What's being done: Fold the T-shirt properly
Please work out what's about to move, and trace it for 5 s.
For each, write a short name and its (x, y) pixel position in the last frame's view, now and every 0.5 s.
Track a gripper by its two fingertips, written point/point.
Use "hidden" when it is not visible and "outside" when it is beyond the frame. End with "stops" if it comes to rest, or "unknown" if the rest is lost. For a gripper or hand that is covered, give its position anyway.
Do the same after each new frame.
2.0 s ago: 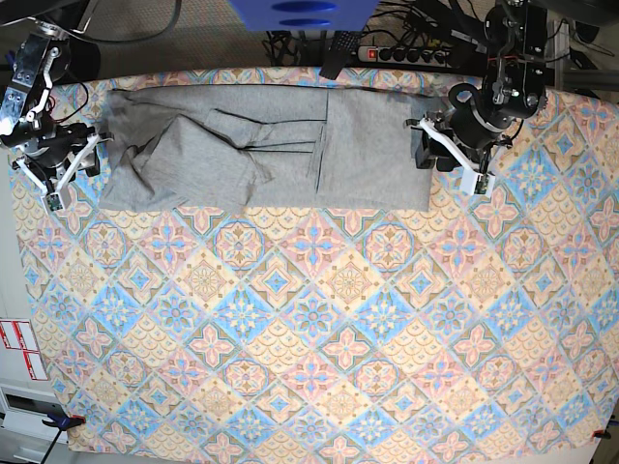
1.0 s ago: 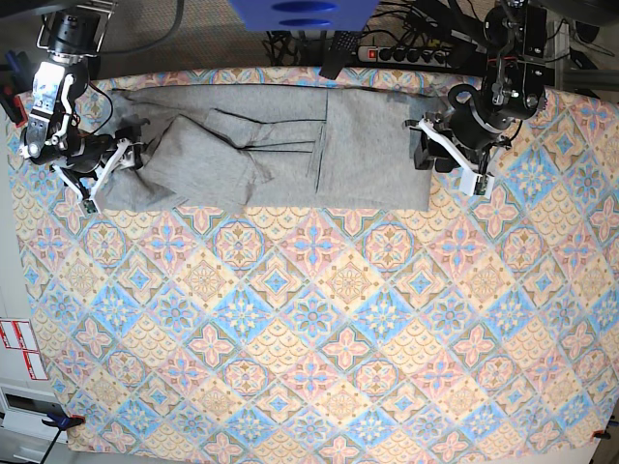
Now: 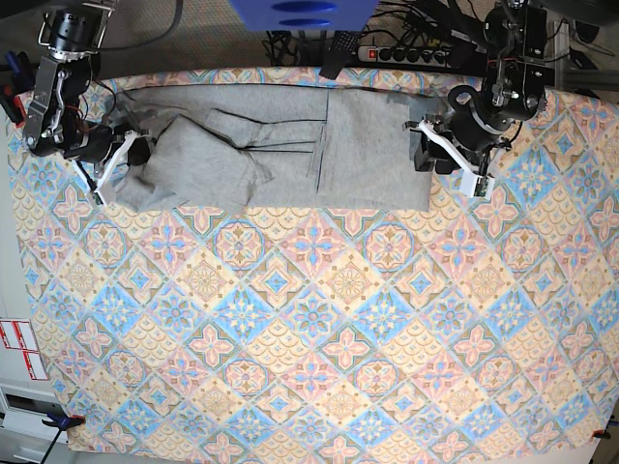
grey T-shirt: (271, 148) (265, 156) (262, 159) (293, 158) (308, 157) (310, 155) stops
robot's left gripper: (431, 165)/(415, 162) (480, 177)/(463, 178) (491, 179)/(474, 180) (490, 170)/(474, 171) (490, 165)/(474, 167) (489, 167)/(473, 169) (462, 162)/(446, 163) (439, 153)/(423, 152) (439, 148)/(423, 147) (432, 154)/(414, 151) (351, 165)/(346, 163)
robot's right gripper: (146, 146)/(144, 146) (96, 185)/(94, 185) (159, 178)/(157, 180) (266, 163)/(264, 166) (331, 172)/(329, 175) (362, 146)/(358, 159) (282, 181)/(277, 191) (324, 189)/(320, 196) (379, 196)/(375, 203) (307, 247)/(301, 252) (297, 235)/(292, 240)

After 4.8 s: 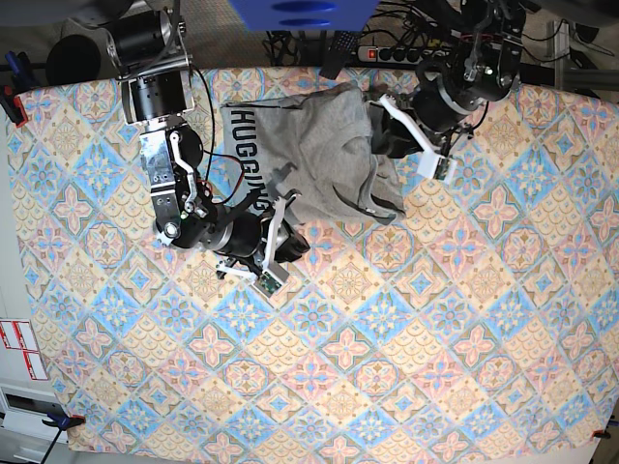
grey T-shirt: (313, 155) (313, 155) (314, 154) (314, 156) (306, 164) (297, 167) (301, 168) (300, 168) (287, 174) (230, 202) (182, 217)
robot's left gripper: (387, 148)/(374, 144) (351, 131)/(347, 130) (386, 115)/(382, 113) (361, 109)/(360, 108) (381, 166)/(380, 165) (364, 224)/(363, 223) (456, 172)/(455, 172) (472, 160)/(471, 160) (471, 164)/(470, 164) (471, 170)/(470, 170) (471, 170)/(470, 170)
robot's right gripper: (300, 238)/(295, 244) (296, 230)/(291, 235) (280, 226)/(275, 232) (262, 200)/(260, 203) (212, 160)/(211, 162) (201, 139)/(200, 140) (305, 139)/(304, 141) (353, 150)/(353, 152) (333, 159)/(332, 161) (245, 205)/(245, 206) (204, 238)/(204, 239)

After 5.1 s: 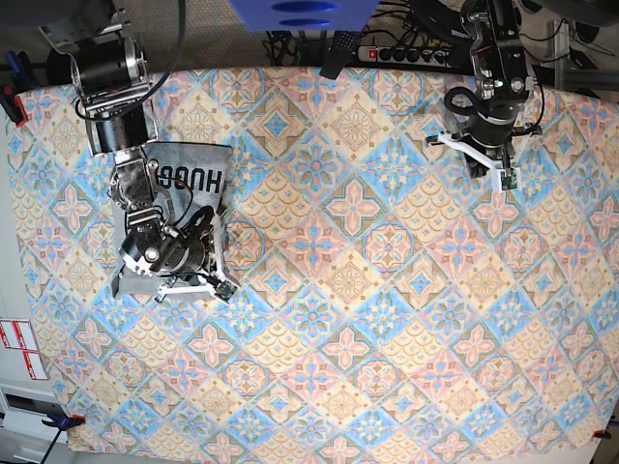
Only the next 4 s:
robot's left gripper: (471, 170)/(470, 170) (472, 173)/(471, 173) (465, 172)/(464, 172) (466, 164)/(465, 164) (487, 97)/(486, 97) (486, 18)/(485, 18) outside outside (407, 8)/(406, 8)
robot's right gripper: (207, 249)/(206, 251) (182, 204)/(181, 205) (197, 183)/(196, 184) (206, 195)/(205, 196) (139, 106)/(139, 106) (130, 20)/(129, 20) outside outside outside

